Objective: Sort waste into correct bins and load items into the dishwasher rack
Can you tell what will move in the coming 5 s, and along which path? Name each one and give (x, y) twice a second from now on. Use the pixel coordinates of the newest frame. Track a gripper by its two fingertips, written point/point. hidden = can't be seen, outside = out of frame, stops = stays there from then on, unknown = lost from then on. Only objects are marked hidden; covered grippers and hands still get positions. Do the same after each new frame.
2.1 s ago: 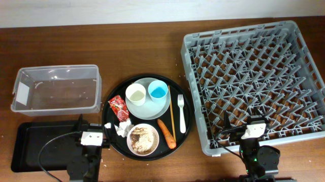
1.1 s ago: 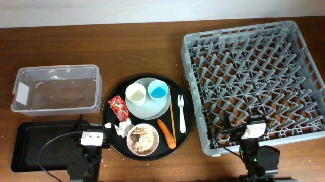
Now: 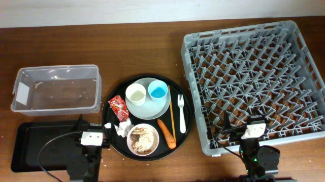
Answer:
crumpled white tissue: (121, 127) (121, 127) (121, 127) (121, 127) (121, 127) (121, 127) (121, 127) (121, 128) (117, 122) (95, 95) (60, 91)
robot's left gripper: (82, 115)/(110, 117) (88, 112)/(116, 117) (83, 120)/(115, 131) (93, 111)/(121, 114) (88, 134)/(100, 128) (100, 135)/(108, 128) (108, 128)/(118, 121) (111, 133)/(120, 127) (115, 129)/(115, 129) (82, 92)/(82, 92) (51, 91)/(51, 91)

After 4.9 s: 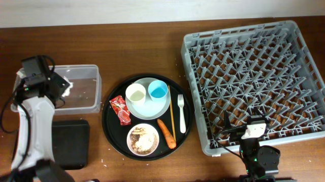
crumpled white tissue: (65, 87) (47, 99) (47, 99) hidden (47, 99) (47, 99) (47, 99) (47, 99) (47, 99) hidden hidden
red snack wrapper: (120, 110) (120, 110) (120, 110) (120, 110) (120, 110) (120, 110) (120, 110) (120, 110) (113, 106) (79, 89) (69, 89)
robot's left gripper: (55, 89)/(55, 89) (39, 95)/(54, 78) (59, 102)/(75, 85) (101, 108)/(120, 100) (110, 120)/(123, 114) (113, 120)/(125, 114) (113, 117)/(124, 113) (116, 118)/(125, 114) (119, 116)/(119, 116) (83, 93)/(83, 93) (54, 99)/(69, 81)

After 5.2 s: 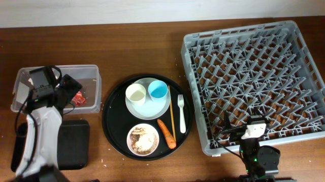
pink bowl: (143, 140) (143, 140) (143, 140) (143, 140) (143, 140) (143, 140) (143, 140) (143, 140) (143, 140) (140, 137) (138, 135)
rice and food scraps: (142, 140) (142, 140) (142, 140) (142, 140) (142, 140) (142, 140) (142, 140) (142, 140) (143, 140) (140, 138) (138, 135)
white cup: (136, 94) (136, 94) (136, 94) (136, 94) (136, 94) (136, 94) hidden hidden (136, 94) (138, 93) (142, 92)
white plastic fork: (182, 113) (182, 113) (182, 113) (182, 113) (182, 113) (182, 113) (182, 113) (182, 113) (182, 113) (182, 116) (182, 121)
robot's left gripper: (63, 97)/(75, 82) (60, 121)/(68, 114) (58, 142)/(58, 142) (63, 131)/(63, 131) (66, 122)/(66, 122) (80, 121)/(86, 115) (125, 139)/(137, 138) (125, 134)/(133, 134) (125, 138)/(132, 138) (128, 138)/(128, 138) (119, 131)/(120, 131)

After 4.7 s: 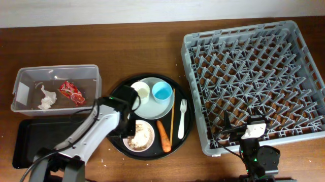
pink bowl: (139, 136) (137, 134) (135, 131) (135, 131) (135, 131) (135, 131) (114, 123) (87, 122) (62, 128) (56, 130) (50, 131)
rice and food scraps: (139, 136) (137, 134) (135, 132) (135, 132) (135, 132) (135, 132) (114, 124) (87, 124) (62, 132) (58, 138) (54, 144)
white plastic fork: (182, 119) (182, 122) (182, 125) stops
robot's left gripper: (123, 136)/(123, 136) (116, 130)/(119, 130) (134, 129)/(145, 131) (147, 130)/(156, 131) (145, 130)/(153, 131) (148, 132)/(151, 132) (146, 126)/(146, 126) (99, 111)/(99, 111) (60, 114)/(60, 114) (48, 124)/(48, 124) (46, 124)/(46, 124)

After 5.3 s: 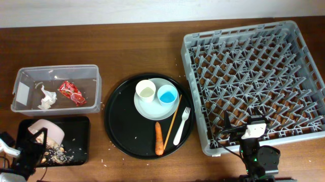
pink bowl: (47, 132) (44, 126) (42, 122) (41, 121) (52, 128) (73, 143) (71, 144) (71, 144) (71, 144) (71, 143) (70, 139)
robot's left gripper: (45, 129)/(45, 129) (44, 125)/(44, 125) (40, 123)/(40, 123) (39, 122)/(39, 122) (39, 123)/(39, 123) (46, 123)/(46, 122) (73, 130)/(78, 126) (73, 134)/(79, 129) (76, 136)/(81, 131) (78, 133)/(83, 127) (82, 129)/(82, 129)

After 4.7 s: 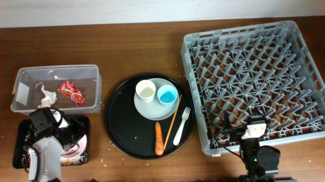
pink bowl: (70, 144) (70, 136) (69, 139) (89, 126) (125, 122) stops
orange carrot: (159, 139) (159, 139) (159, 139) (159, 139) (159, 139) (159, 139) (159, 139) (159, 139) (160, 139) (159, 132) (86, 121)
robot's left gripper: (80, 133)/(84, 129) (78, 124)/(78, 124) (76, 125)/(76, 125) (99, 115)/(99, 115) (138, 117)/(138, 117) (134, 121)/(139, 120) (146, 119)/(163, 120) (156, 138)/(166, 137) (156, 138)/(165, 137) (157, 135)/(162, 134) (80, 119)/(84, 115)

